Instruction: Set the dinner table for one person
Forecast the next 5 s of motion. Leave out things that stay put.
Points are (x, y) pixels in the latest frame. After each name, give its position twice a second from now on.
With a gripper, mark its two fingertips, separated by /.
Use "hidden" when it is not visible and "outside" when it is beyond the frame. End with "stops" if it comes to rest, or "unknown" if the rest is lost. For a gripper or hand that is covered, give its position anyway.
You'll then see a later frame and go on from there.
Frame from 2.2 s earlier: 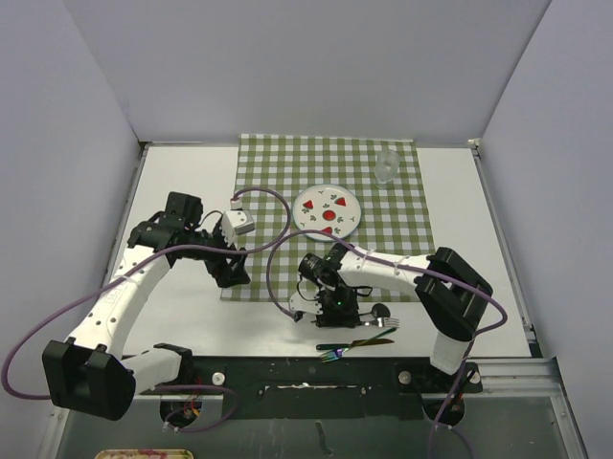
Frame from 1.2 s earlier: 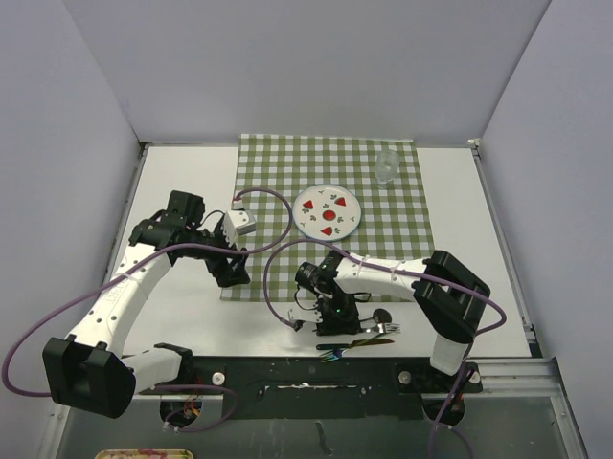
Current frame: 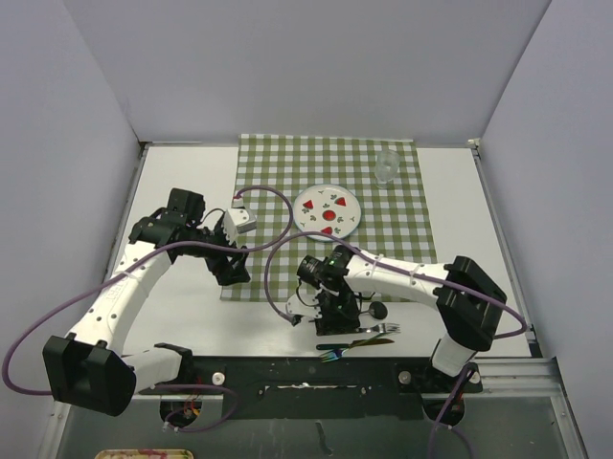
silver fork with dark handle: (365, 329) (365, 329) (365, 329) (365, 329) (363, 327) (361, 327) (359, 326) (357, 320) (348, 298) hidden (301, 235)
robot's left gripper: (240, 257)/(250, 278) (240, 257)/(250, 278) (239, 256)/(248, 277) (238, 256)/(248, 277) (238, 256)/(247, 277) (238, 256)/(247, 277) (238, 256)/(247, 277) (239, 250)/(248, 271) (228, 226)/(243, 246) (165, 190)/(193, 198) (166, 192)/(194, 198)
robot's right gripper: (351, 332)/(348, 322) (353, 340)/(351, 330) (351, 339)/(349, 330) (350, 337)/(348, 329) (349, 336)/(348, 328) (348, 332)/(348, 329) (345, 333)/(345, 331) (343, 326)/(342, 323) (333, 304)/(333, 301) (321, 269)/(321, 266) (287, 232)/(288, 230)

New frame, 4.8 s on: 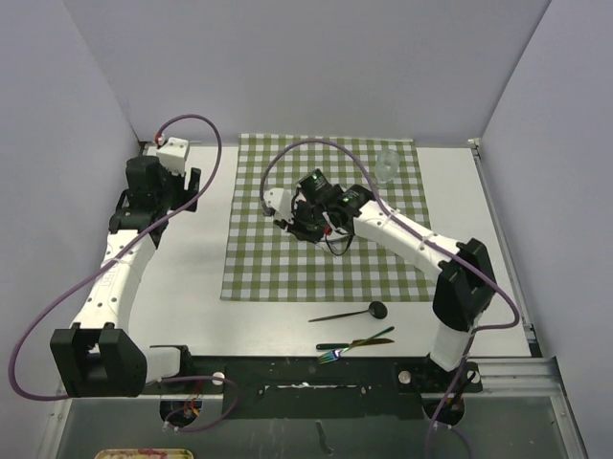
silver fork with dark handle: hidden (286, 227) (274, 221) (270, 220) (270, 219) (268, 208) (270, 209) (271, 212) (272, 214) (275, 213) (276, 211)
robot's left gripper: (162, 186)/(191, 192) (168, 194)/(196, 200) (175, 196)/(202, 202) (204, 195)/(227, 200) (218, 188)/(228, 185) (248, 194)/(255, 190) (240, 185)/(247, 181) (237, 174)/(242, 170) (256, 180)/(262, 180) (250, 181)/(257, 180) (254, 185)/(261, 186)
robot's right gripper: (299, 238)/(300, 235) (272, 225)/(273, 223) (259, 215)/(260, 213) (261, 217)/(262, 216) (262, 215)/(263, 213) (261, 205)/(262, 203) (263, 207)/(264, 206) (264, 207)/(265, 205) (265, 215)/(266, 213) (269, 213)/(270, 211) (270, 213)/(271, 211)

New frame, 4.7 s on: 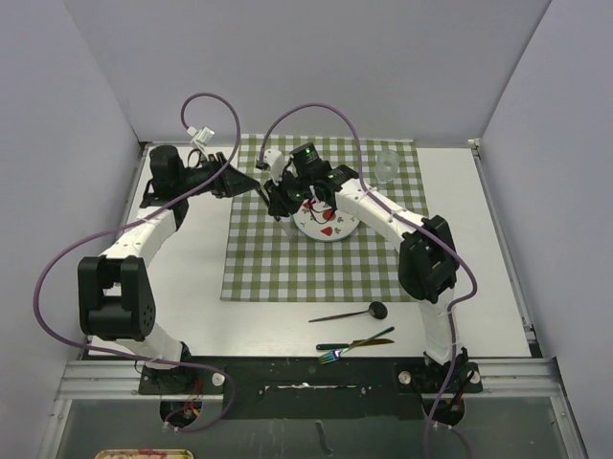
robot's left gripper: (252, 182)/(259, 182) (257, 186)/(264, 187) (261, 190)/(268, 191) (265, 188)/(269, 189) (269, 190)/(270, 190) (270, 189)/(271, 189) (274, 188)/(274, 188) (277, 190)/(278, 190) (284, 200)/(285, 202) (283, 216)/(283, 217) (289, 219)/(288, 220)
robot's right gripper: (270, 213)/(271, 211) (271, 211)/(272, 209) (270, 206)/(271, 205) (269, 207)/(270, 206) (269, 208)/(270, 206) (269, 208)/(270, 206) (269, 213)/(274, 206) (286, 187)/(291, 177) (347, 186)/(353, 179) (361, 183)/(366, 178) (378, 180)/(384, 177)

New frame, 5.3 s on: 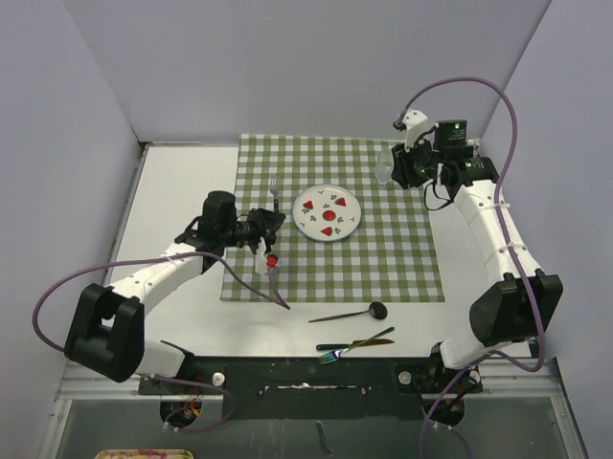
robot's left gripper: (285, 218)/(285, 219) (288, 214)/(287, 215) (288, 218)/(288, 219) (289, 226)/(289, 227) (292, 215)/(292, 216) (293, 216)/(292, 217) (289, 217)/(289, 218) (288, 218)/(288, 221) (287, 219)/(286, 229) stops
robot's right gripper: (393, 177)/(399, 173) (407, 182)/(412, 180) (411, 175)/(416, 173) (411, 177)/(415, 175) stops

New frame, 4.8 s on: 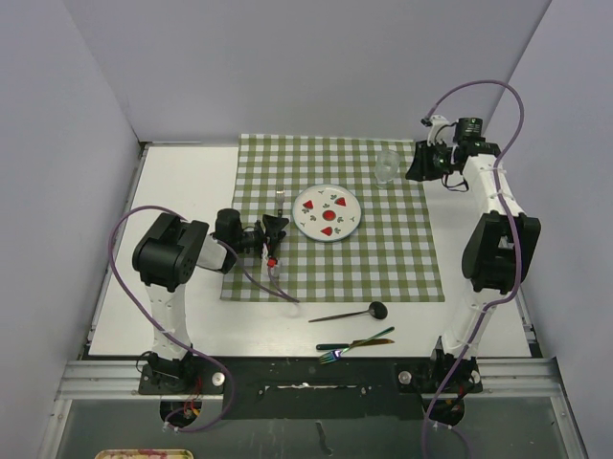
robot's left gripper: (289, 223)/(287, 232) (291, 223)/(289, 232) (290, 224)/(288, 234) (289, 225)/(286, 235) (287, 230)/(283, 240) (285, 234)/(281, 244) (284, 235)/(280, 245) (284, 237)/(279, 247) (283, 235)/(278, 245) (282, 239)/(276, 248) (286, 186)/(284, 199)

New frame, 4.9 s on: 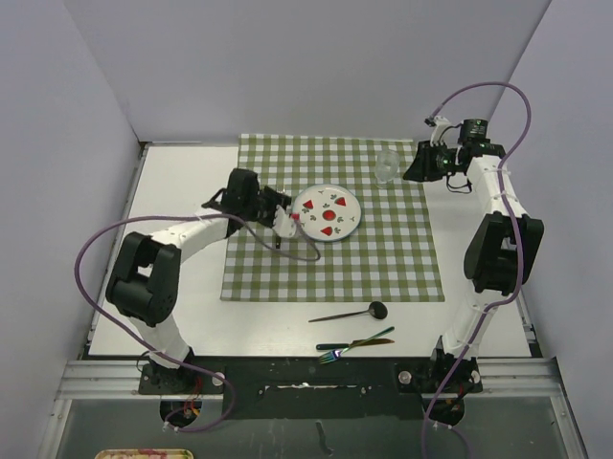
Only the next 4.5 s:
robot's left gripper: (286, 199)/(284, 211) (267, 207)/(271, 218) (279, 251)/(283, 259) (276, 255)/(281, 261) (255, 227)/(262, 232) (228, 217)/(236, 221) (213, 211)/(222, 215) stops
robot's right gripper: (403, 178)/(405, 178) (395, 199)/(397, 197) (403, 237)/(405, 235) (404, 289)/(406, 285) (401, 313)/(402, 307) (377, 312)/(376, 305) (355, 315)/(354, 309) (351, 317)/(349, 311) (344, 317)/(342, 311) (340, 323)/(338, 317)

